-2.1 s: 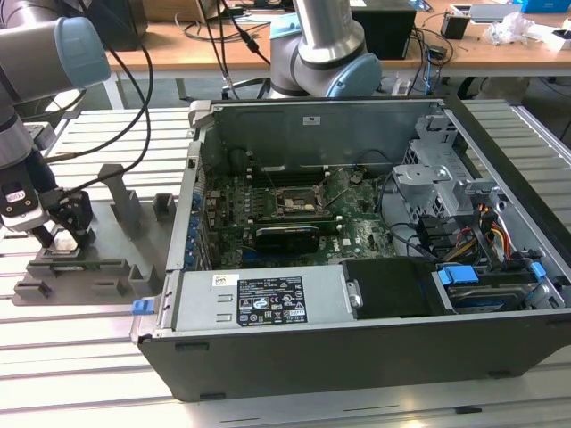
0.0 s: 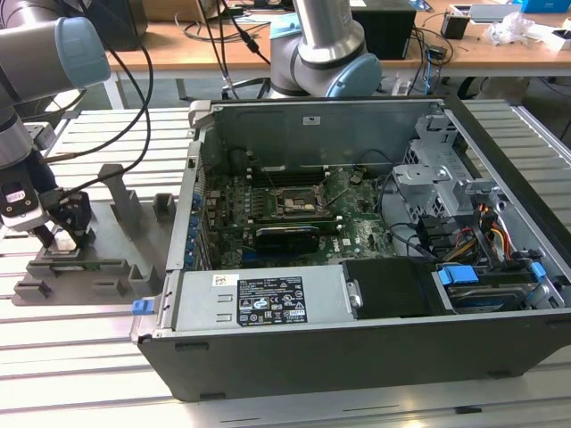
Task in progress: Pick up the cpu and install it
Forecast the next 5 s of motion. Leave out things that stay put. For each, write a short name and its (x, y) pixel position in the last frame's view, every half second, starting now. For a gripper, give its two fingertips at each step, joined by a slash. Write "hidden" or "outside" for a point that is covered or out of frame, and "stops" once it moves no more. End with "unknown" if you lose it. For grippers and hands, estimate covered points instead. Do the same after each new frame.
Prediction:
silver square CPU: (65, 240) (65, 240) (65, 240) (65, 240) (64, 238) (62, 235) (59, 231) (56, 227) (52, 223) (48, 218) (44, 214)
gripper: (84, 241)/(56, 242) (84, 241)/(56, 242) (84, 241)/(56, 242) (83, 241)/(56, 242) (82, 239)/(54, 240) (80, 236)/(52, 237) (78, 232)/(49, 233) (74, 227)/(45, 227) (72, 223)/(42, 223) (68, 218)/(39, 219) (66, 214)/(36, 214)

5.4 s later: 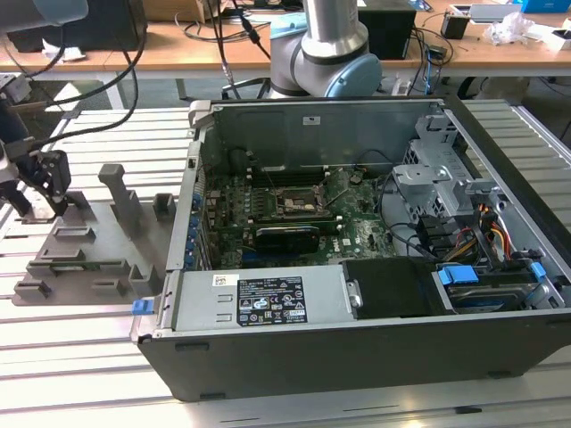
silver square CPU: (41, 210) (37, 204) (33, 198) (29, 192) (23, 184) (18, 177) (13, 169) (8, 162) (6, 156) (3, 150) (1, 145)
gripper: (63, 209)/(32, 210) (59, 203)/(28, 204) (56, 198)/(24, 198) (51, 191)/(19, 192) (47, 185)/(15, 186) (42, 176)/(8, 177) (38, 170)/(3, 170) (34, 164)/outside (31, 159)/outside (28, 154)/outside (22, 146)/outside

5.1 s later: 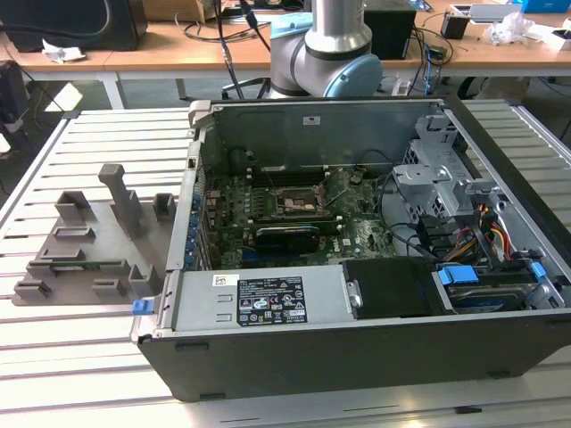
silver square CPU: (0, 144) hidden hidden hidden hidden hidden hidden (26, 116) (39, 115) (68, 115) (83, 114)
gripper: (21, 144)/outside (17, 137)/outside (11, 128)/outside (7, 121)/outside (10, 117)/outside (11, 117)/outside (24, 117)/outside (42, 117)/(4, 117) (68, 117)/(30, 117) (94, 117)/(56, 116) (110, 116)/(72, 116)

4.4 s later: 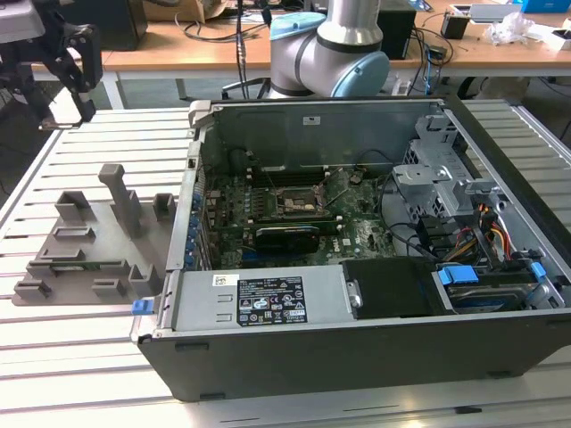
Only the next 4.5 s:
silver square CPU: (65, 115) (80, 114) (97, 114) (115, 114) (134, 113) (153, 113) (173, 112) (192, 111) (211, 111) (226, 111)
gripper: (90, 117)/(52, 117) (107, 116)/(69, 116) (120, 116)/(82, 116) (138, 116)/(100, 116) (162, 116)/(125, 115) (180, 115)/(143, 115) (198, 115)/(161, 114) (223, 115)/(186, 114) (238, 115)/(202, 114) (250, 115)/(214, 114)

